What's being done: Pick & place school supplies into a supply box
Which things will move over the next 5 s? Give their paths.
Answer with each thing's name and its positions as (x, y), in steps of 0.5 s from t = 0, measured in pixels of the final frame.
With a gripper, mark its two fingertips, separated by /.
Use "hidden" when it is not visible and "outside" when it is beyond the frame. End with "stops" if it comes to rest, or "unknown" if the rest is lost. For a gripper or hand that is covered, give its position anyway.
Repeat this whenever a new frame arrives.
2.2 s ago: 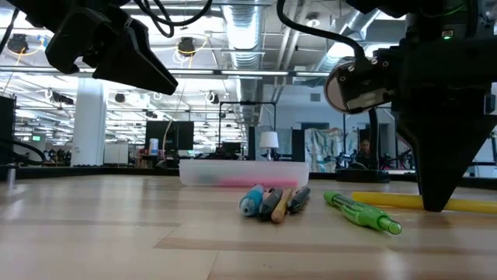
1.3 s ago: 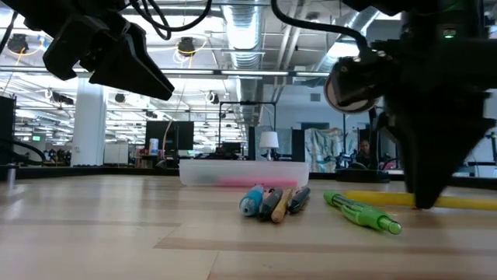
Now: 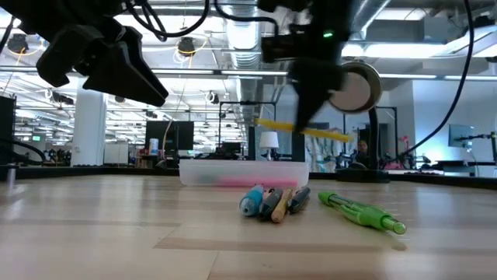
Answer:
yellow pencil: (304, 130) (280, 128) (256, 127) (262, 144) (262, 156) hidden hidden hidden hidden hidden hidden
robot's left gripper: (167, 95)/(163, 102) (161, 92)/(155, 99) (159, 94)/(154, 101) (158, 94)/(153, 100) (155, 93)/(148, 100) (156, 94)/(147, 100) (195, 59)/(176, 57) (246, 106)/(232, 111) (285, 126)/(277, 130) (276, 148)/(268, 151) (283, 159)/(275, 165)
robot's right gripper: (295, 133)/(296, 132) (249, 125)/(250, 125) (249, 127)/(250, 127) (252, 143)/(253, 143) (257, 158)/(259, 158) (259, 142)/(263, 141) (303, 108)/(301, 107) (354, 62)/(348, 61) (441, 34)/(429, 38) (456, 62)/(445, 63) (455, 62)/(444, 63)

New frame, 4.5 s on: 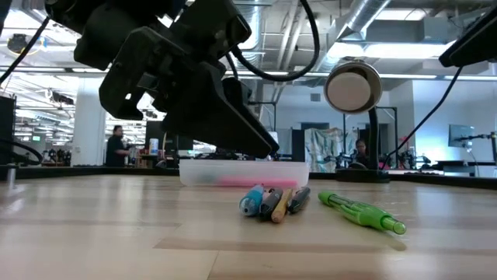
blue pen: (252, 200) (252, 200) (251, 200) (204, 203) (33, 212) stops
robot's left gripper: (276, 148)/(268, 151) (283, 159)/(275, 165) (273, 184)/(264, 192) (250, 199)/(237, 207) (216, 180)/(200, 185) (154, 129)/(130, 119) (71, 88)/(38, 62) outside outside outside outside
robot's right gripper: (456, 62)/(445, 63) (455, 62)/(444, 63) (457, 63)/(446, 63) (458, 63)/(447, 64) (458, 63)/(447, 64) (457, 63)/(446, 64) (453, 73)/(443, 72) (450, 73)/(441, 73) (450, 73)/(441, 73) (450, 73)/(441, 73) (454, 77)/(444, 76)

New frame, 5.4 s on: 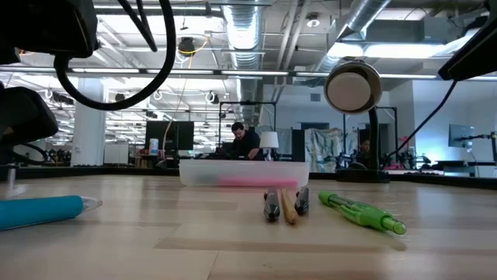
blue pen: (33, 212) (33, 212) (34, 212) (33, 211) (34, 206) (32, 204) (32, 203) (32, 203) (33, 203) (58, 199) (108, 193)
robot's left gripper: outside outside outside outside (23, 211)/outside (36, 207)/outside (4, 210)/outside (6, 211)/outside (16, 213)/outside (99, 200)/(88, 207) (130, 197)/(122, 203)

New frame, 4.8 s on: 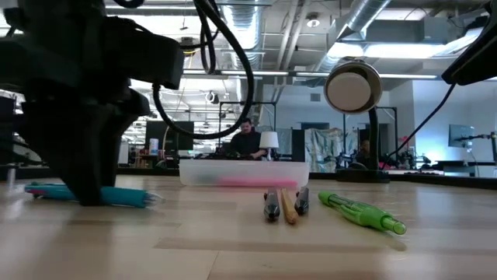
blue pen: (93, 194) (130, 190) (153, 187) (155, 187) (155, 187) (155, 187) (155, 187) (154, 187) (152, 187) (150, 187) (166, 179)
robot's left gripper: (122, 198)/(113, 204) (146, 192)/(141, 199) (182, 156)/(180, 162) (141, 170)/(128, 176) (144, 193)/(126, 199) (146, 204)/(127, 208) (149, 204)/(129, 208) (156, 204)/(139, 207) (155, 205)/(148, 206) (159, 204)/(156, 205) (169, 202)/(166, 204)

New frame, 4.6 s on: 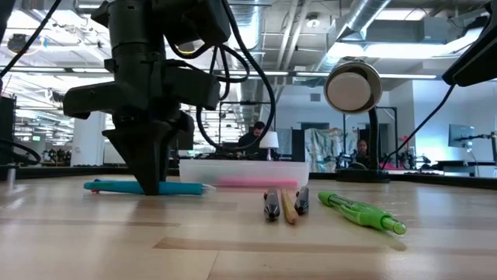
blue pen: (149, 187) (170, 177) (190, 166) (211, 155) (230, 143) (240, 139) (238, 142) hidden hidden hidden hidden
robot's left gripper: (161, 203)/(158, 204) (171, 201)/(168, 203) (195, 175)/(193, 176) (221, 151)/(220, 152) (239, 136)/(239, 137) (246, 141)/(247, 142) (244, 142)/(245, 144) (233, 131)/(231, 131) (189, 66)/(183, 63) (119, 51)/(108, 44) (83, 9)/(60, 3)
robot's right gripper: (460, 82)/(449, 82) (460, 82)/(449, 82) (460, 82)/(449, 82) (460, 83)/(449, 82) (460, 83)/(449, 82) (460, 82)/(449, 82) (459, 83)/(449, 82) (447, 84)/(439, 83) (423, 120)/(419, 115) (357, 124)/(357, 124) (341, 136)/(346, 140)

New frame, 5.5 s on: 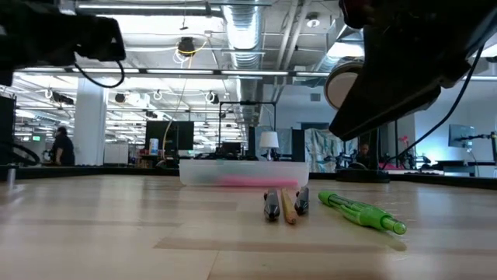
green pen: (360, 212) (360, 212) (360, 212) (360, 212) (360, 212) (360, 212) (360, 212) (308, 199) (294, 196) stops
black pen: (272, 205) (272, 205) (272, 205) (272, 205) (272, 205) (272, 205) (272, 205) (194, 192) (174, 189) stops
orange wooden pencil: (288, 207) (288, 207) (288, 207) (288, 207) (288, 207) (288, 207) (288, 207) (213, 195) (194, 192) stops
black pen: (302, 201) (302, 201) (302, 201) (302, 201) (302, 201) (302, 201) (302, 201) (279, 194) (273, 192) stops
robot's left gripper: (116, 22)/(98, 20) (132, 83)/(117, 81) (112, 65)/(98, 63) (117, 63)/(106, 58) (100, 63)/(84, 57) stops
robot's right gripper: (334, 133)/(340, 138) (337, 135)/(342, 139) (332, 137)/(339, 141) (331, 147)/(340, 151) (326, 160)/(337, 165) (341, 171)/(353, 178) (336, 173)/(349, 181) (327, 205)/(338, 209) (301, 174)/(302, 170) (285, 182)/(286, 178) (288, 220)/(289, 213)

